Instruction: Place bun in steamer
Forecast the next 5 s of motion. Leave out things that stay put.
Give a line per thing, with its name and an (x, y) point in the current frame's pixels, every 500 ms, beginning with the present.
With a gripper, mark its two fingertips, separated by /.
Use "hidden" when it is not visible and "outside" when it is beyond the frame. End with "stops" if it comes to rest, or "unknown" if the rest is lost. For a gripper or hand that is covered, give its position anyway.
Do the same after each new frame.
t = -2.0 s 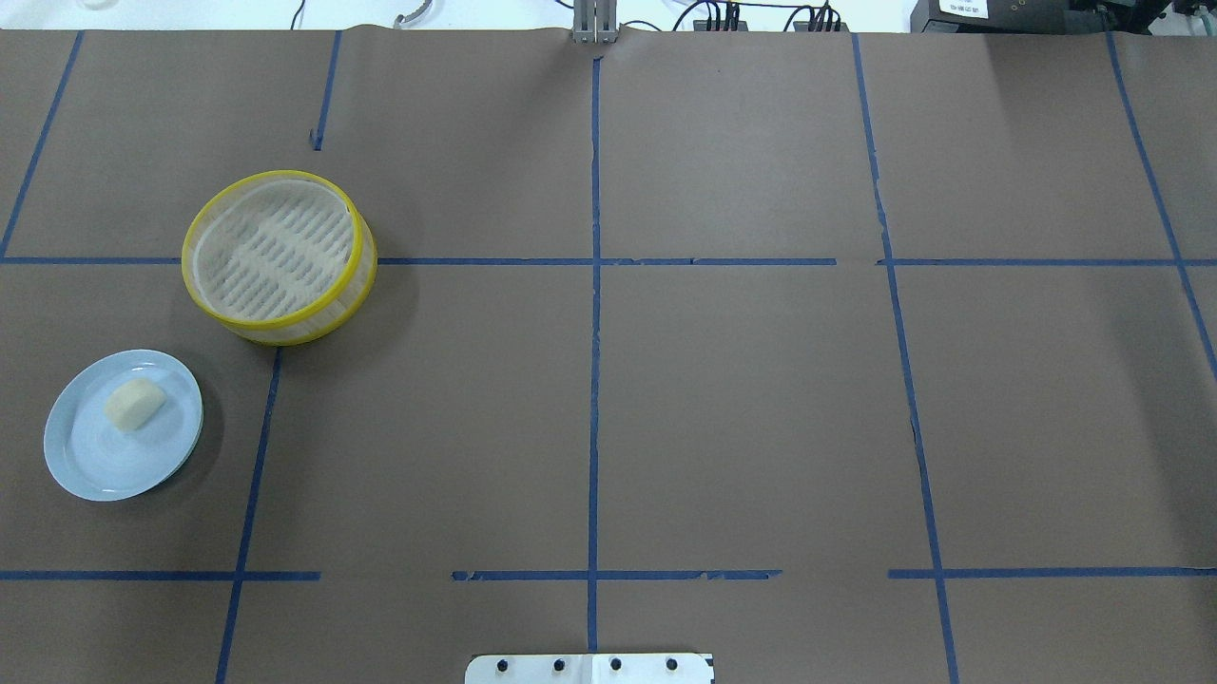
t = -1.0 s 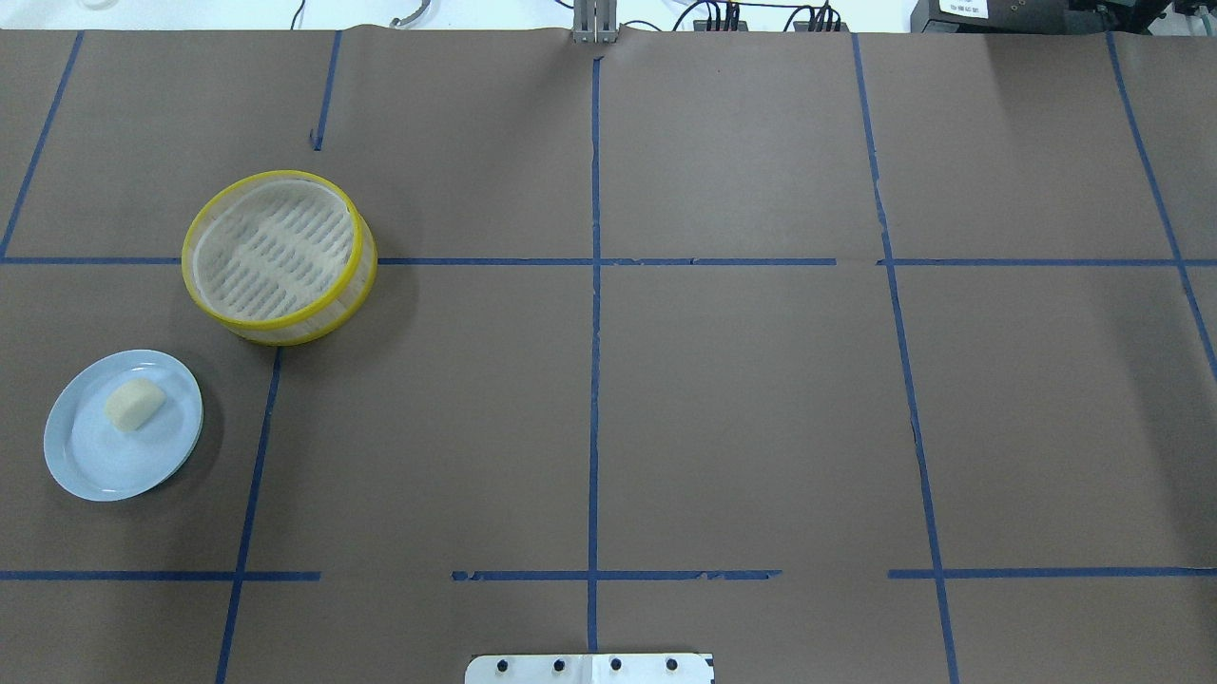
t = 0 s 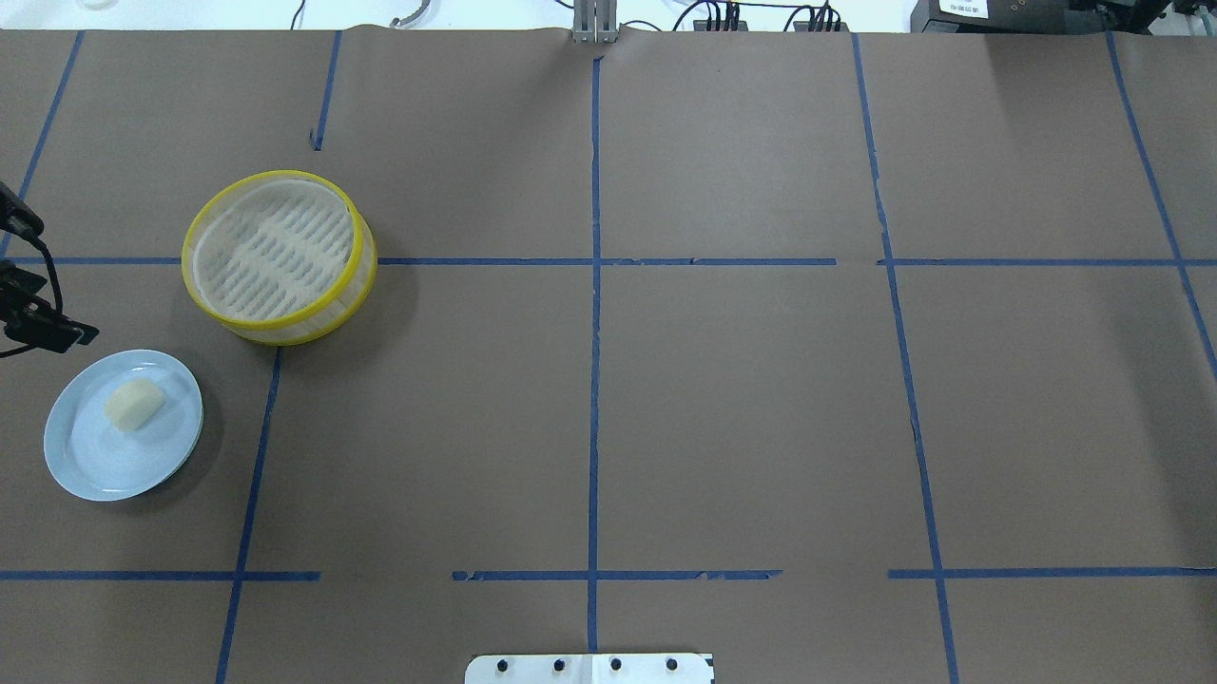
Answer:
white steamed bun: (135, 403) (135, 403) (135, 403) (135, 403) (135, 403) (136, 402) (139, 401) (162, 371) (195, 323) (227, 277) (254, 262)
robot's left gripper: (39, 290)/(88, 336) (110, 342)/(157, 385) (108, 376)/(155, 418) (108, 379)/(152, 417) (115, 386)/(153, 419) (124, 396)/(156, 425) (131, 402)/(155, 423) (144, 401)/(158, 414) (165, 374)/(182, 383) (229, 286)/(248, 289) (257, 263)/(276, 265)

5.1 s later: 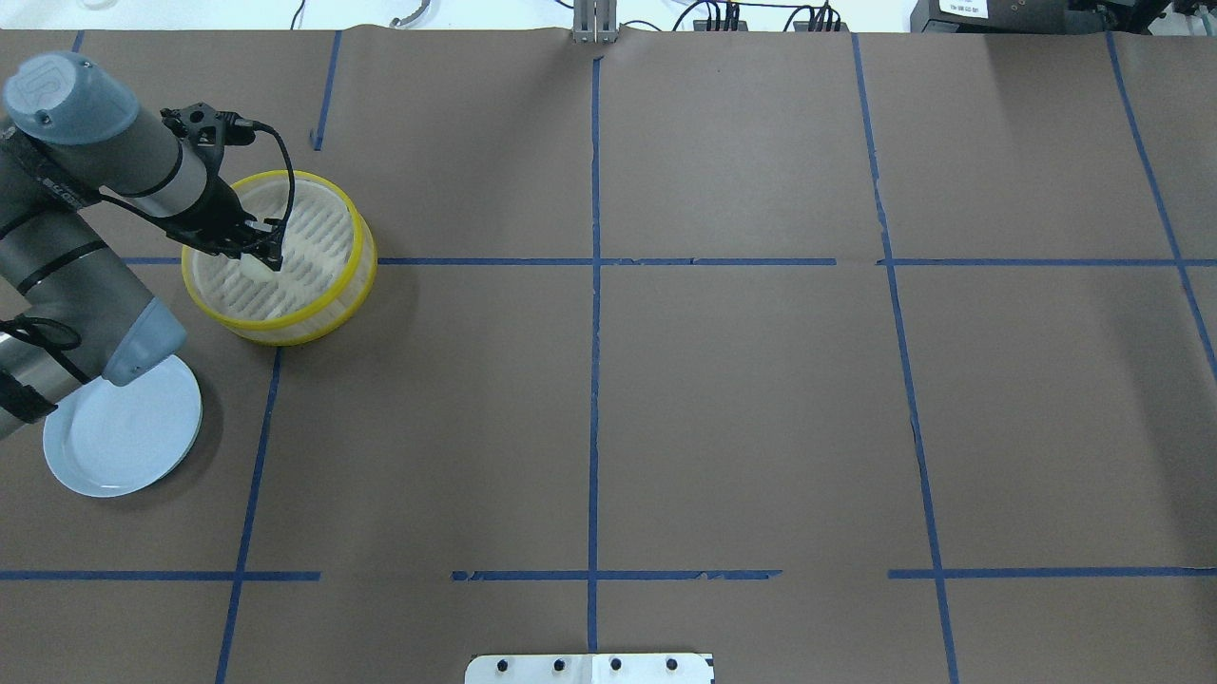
robot's left gripper: (257, 263)/(276, 265) (267, 259)/(287, 260) (270, 257)/(291, 259) (262, 257)/(299, 260) (235, 224)/(302, 229) (122, 146)/(198, 156) outside outside outside outside outside

